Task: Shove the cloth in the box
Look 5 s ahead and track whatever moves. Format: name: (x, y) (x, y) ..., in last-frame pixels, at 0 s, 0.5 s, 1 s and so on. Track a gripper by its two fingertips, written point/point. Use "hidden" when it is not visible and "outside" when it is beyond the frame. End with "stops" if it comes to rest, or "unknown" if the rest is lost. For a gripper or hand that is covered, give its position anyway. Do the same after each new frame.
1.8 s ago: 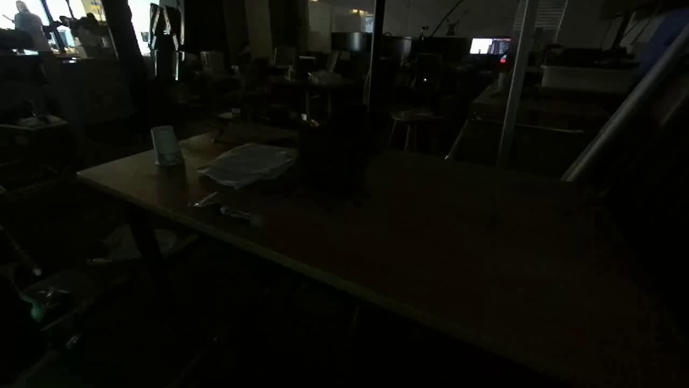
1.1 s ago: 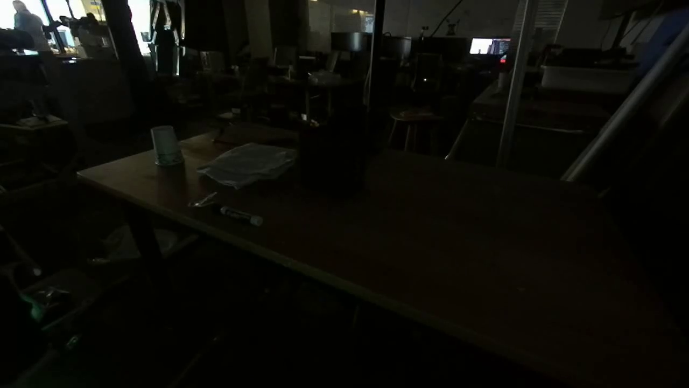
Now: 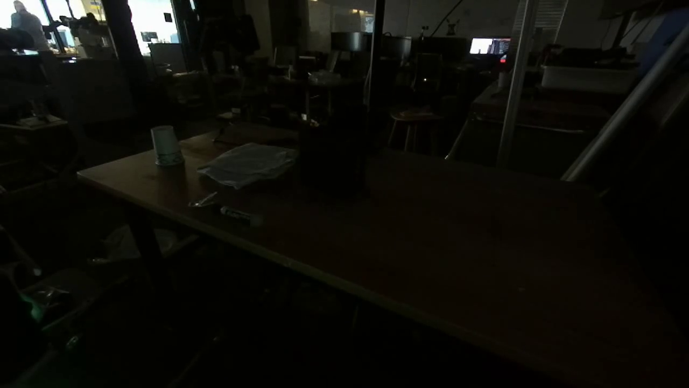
white cloth: (249, 164) (249, 164) (249, 164) (249, 164) (249, 164) (254, 157) (261, 149) (282, 128) (324, 106) (352, 108) (357, 120)
black robot gripper: (200, 71)/(237, 75) (215, 103)/(254, 104) (227, 129)/(267, 129) (235, 159)/(270, 159) (240, 163)/(263, 163) (246, 152)/(262, 152) (252, 139)/(262, 139) (276, 115)/(282, 115) (314, 87)/(321, 87) (346, 89)/(353, 89) (360, 107)/(367, 106)

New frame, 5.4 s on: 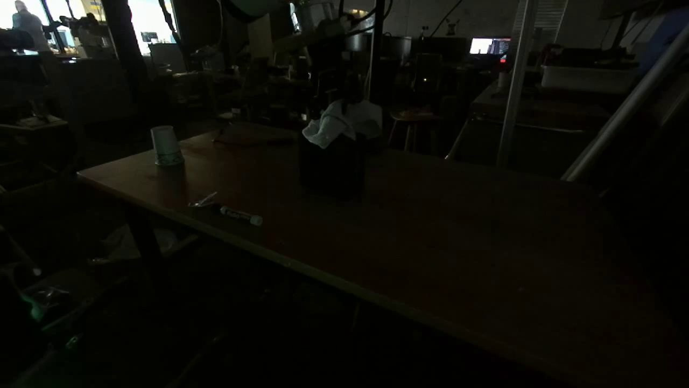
white cloth: (342, 123) (336, 130) (332, 131) (328, 132) (324, 133) (318, 134) (313, 135) (317, 134) (328, 130) (335, 125) (334, 126)
black box: (333, 160) (331, 162) (328, 164) (326, 166) (323, 169) (318, 170) (315, 170) (318, 168) (326, 165) (332, 161) (332, 161)
black robot gripper: (343, 113)/(350, 112) (339, 125)/(345, 124) (334, 127)/(340, 126) (329, 128)/(334, 127) (324, 129)/(329, 129) (316, 130)/(321, 130) (309, 132)/(314, 132) (315, 132)/(320, 132) (329, 130)/(334, 129) (339, 127)/(345, 126) (339, 127)/(345, 126)

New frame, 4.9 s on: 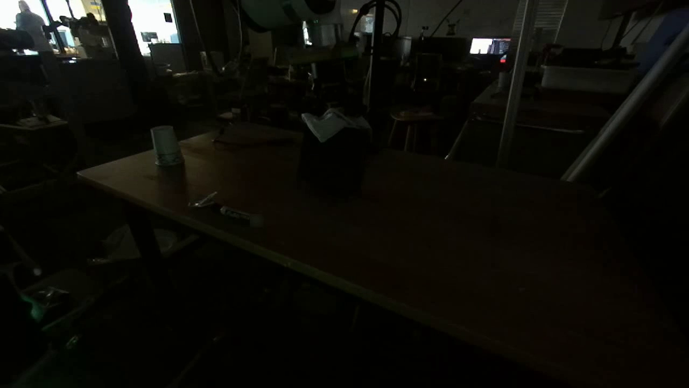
white cloth: (335, 125) (332, 127) (325, 130) stops
black robot gripper: (340, 127)/(346, 126) (336, 127)/(342, 126) (331, 128)/(336, 127) (327, 128)/(333, 127) (319, 127)/(341, 125) (306, 123)/(345, 119) (306, 123)/(346, 118) (305, 121)/(345, 115) (305, 117)/(343, 112) (306, 114)/(338, 109) (316, 117)/(327, 116)

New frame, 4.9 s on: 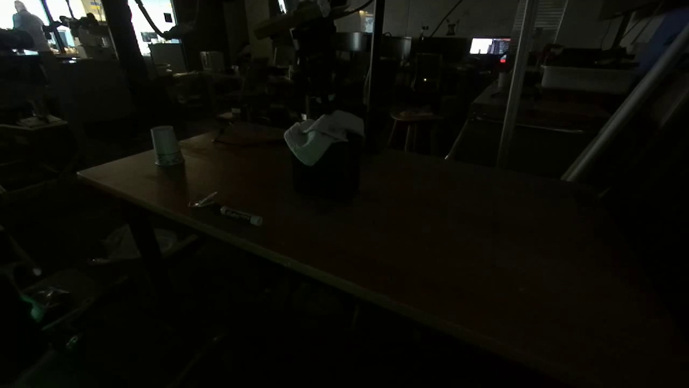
black robot gripper: (315, 115)/(327, 114) (317, 126)/(323, 125) (320, 136)/(326, 136) (325, 143)/(332, 143) (330, 149)/(337, 149) (335, 141)/(342, 141) (339, 123)/(346, 123) (343, 114)/(349, 114) (346, 115)/(352, 115) stops

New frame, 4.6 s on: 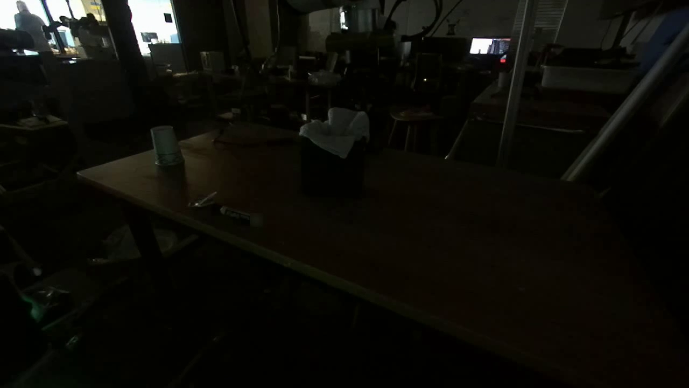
white cloth: (335, 133) (335, 133) (335, 133) (335, 133) (335, 133) (335, 133) (334, 134) (334, 135) (331, 143) (329, 151) (329, 151)
black robot gripper: (350, 116)/(356, 116) (351, 118)/(357, 118) (351, 120)/(358, 120) (350, 121)/(357, 121) (344, 120)/(351, 120) (336, 119)/(342, 119) (331, 127)/(338, 127) (329, 131)/(336, 131) (328, 148)/(335, 148) (328, 163)/(335, 163) (328, 156)/(335, 156)

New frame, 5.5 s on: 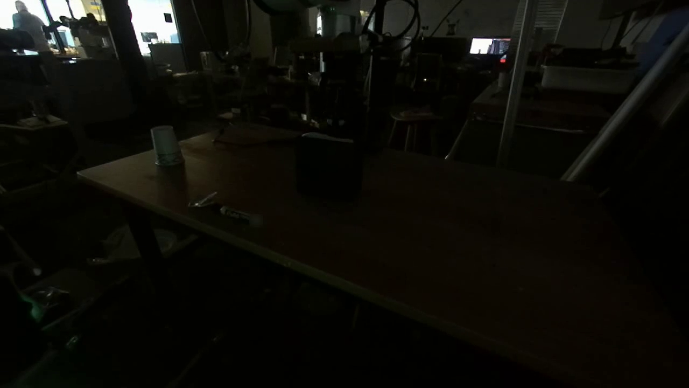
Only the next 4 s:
black robot gripper: (326, 126)/(333, 126) (323, 131)/(329, 131) (320, 136)/(326, 136) (320, 146)/(327, 146) (321, 162)/(328, 162) (323, 164)/(330, 164) (319, 149)/(325, 149) (312, 135)/(318, 135) (305, 121)/(311, 121)

